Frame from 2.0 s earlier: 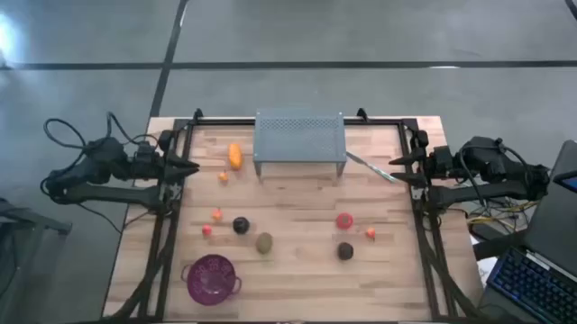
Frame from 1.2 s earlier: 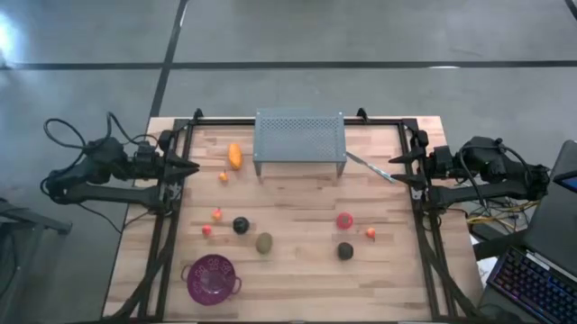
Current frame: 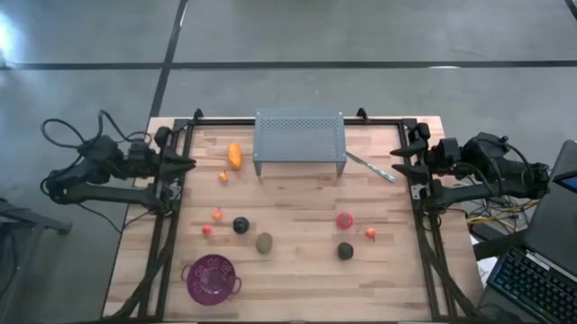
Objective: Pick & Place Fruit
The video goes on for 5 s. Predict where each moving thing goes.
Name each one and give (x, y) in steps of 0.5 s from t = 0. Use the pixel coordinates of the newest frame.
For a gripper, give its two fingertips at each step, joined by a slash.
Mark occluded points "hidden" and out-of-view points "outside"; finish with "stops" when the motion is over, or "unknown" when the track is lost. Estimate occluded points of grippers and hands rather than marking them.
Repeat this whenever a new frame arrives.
robot's left gripper: (212, 165)/(211, 169) (218, 165)/(217, 169) (235, 215)/(230, 231) (218, 248)/(214, 262) (205, 254)/(206, 266) (183, 260)/(188, 269) (182, 261)/(188, 270) stops
robot's right gripper: (390, 165)/(388, 155) (371, 181)/(370, 175) (362, 187)/(362, 185) stops

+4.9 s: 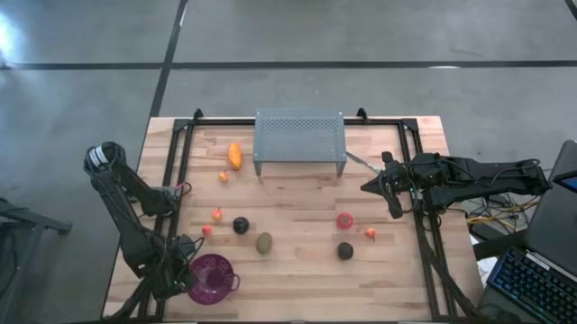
purple colander: (209, 279) (209, 279) (210, 279) (209, 278) (206, 281) (206, 281) (213, 263) (226, 240) (245, 214) (263, 188) (264, 191)
robot's left gripper: (179, 263)/(186, 271) (178, 264)/(186, 271) (178, 266)/(183, 270) (182, 262)/(186, 266) (183, 263)/(184, 264) (184, 263)/(185, 264) (189, 244)/(191, 246) (207, 219)/(209, 221) (236, 192)/(238, 193) (240, 171)/(241, 172) (240, 187)/(241, 188)
robot's right gripper: (360, 189)/(360, 189) (360, 189)/(360, 189) (360, 189)/(360, 189) (360, 189)/(360, 189) (360, 189)/(360, 189) (360, 189)/(360, 189) (360, 189)/(360, 189) (350, 189)/(350, 189) (333, 193)/(333, 193) (323, 184)/(324, 183) (315, 206)/(313, 196)

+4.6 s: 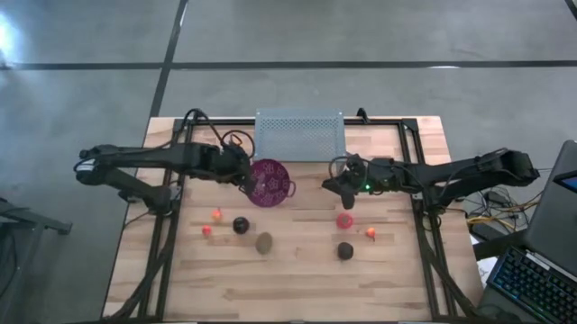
purple colander: (267, 183) (264, 193) (260, 203) (258, 211) (258, 211) (258, 211) (258, 212) (259, 212) (264, 219) (272, 210) (279, 196)
robot's left gripper: (241, 172)/(242, 173) (238, 188)/(239, 189) (237, 192)/(238, 194) (237, 193)/(238, 195) (236, 193)/(237, 195) (236, 193)/(237, 195) (236, 194)/(237, 195) (237, 193)/(239, 195) (238, 191)/(242, 197) (231, 188)/(236, 196) (231, 185)/(236, 193)
robot's right gripper: (321, 185)/(322, 183) (313, 209)/(311, 198) (300, 211)/(300, 205) (283, 226)/(282, 222) (281, 223)/(281, 221) (281, 223)/(280, 222) (280, 223)/(280, 223) (280, 223)/(280, 223) (280, 223)/(280, 223) (287, 214)/(287, 214) (298, 197)/(298, 197)

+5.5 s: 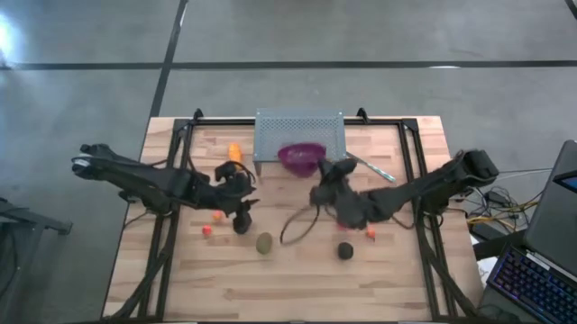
purple colander: (302, 158) (316, 131) (322, 120) (324, 119) (323, 120) (321, 122) (320, 123) (319, 126) stops
robot's right gripper: (321, 155)/(321, 155) (330, 128)/(330, 128) (334, 117)/(334, 117) (337, 117)/(337, 117) (334, 126)/(334, 126) (332, 135)/(332, 134) (333, 138)/(334, 137) (333, 143)/(333, 143) stops

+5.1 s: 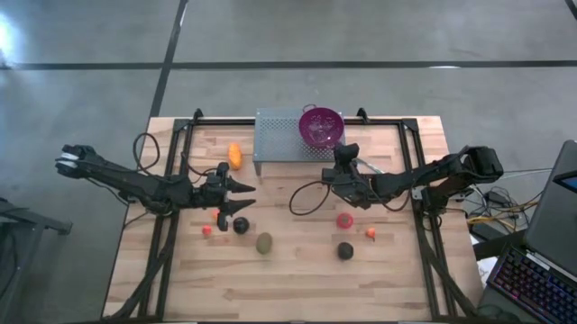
robot's right gripper: (334, 148)/(335, 142) (335, 148)/(336, 143) (336, 151)/(337, 145) (336, 158)/(337, 153) (339, 165)/(342, 160) (337, 177)/(342, 173) (324, 199)/(326, 196) (339, 222)/(339, 221) (335, 220)/(335, 218) (330, 210)/(334, 201) (333, 226)/(336, 213)

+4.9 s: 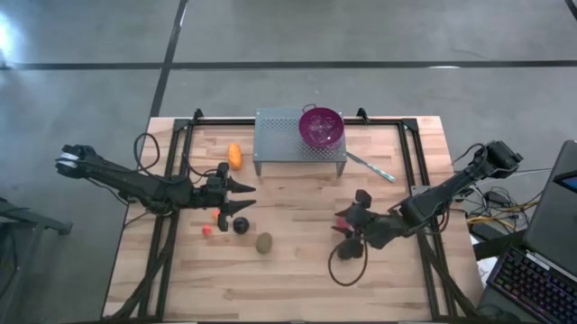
robot's left gripper: (256, 190)/(256, 201) (256, 190)/(256, 201) (256, 190)/(256, 201) (256, 191)/(256, 202) (256, 191)/(256, 202) (256, 191)/(256, 202) (256, 191)/(256, 202) (256, 190)/(256, 202) (256, 190)/(256, 201) (252, 176)/(255, 186) (252, 176)/(255, 186)
robot's right gripper: (332, 226)/(335, 214) (334, 227)/(341, 211) (352, 226)/(359, 211) (364, 237)/(370, 224) (366, 237)/(374, 224) (366, 237)/(373, 226) (369, 233)/(374, 226) stops

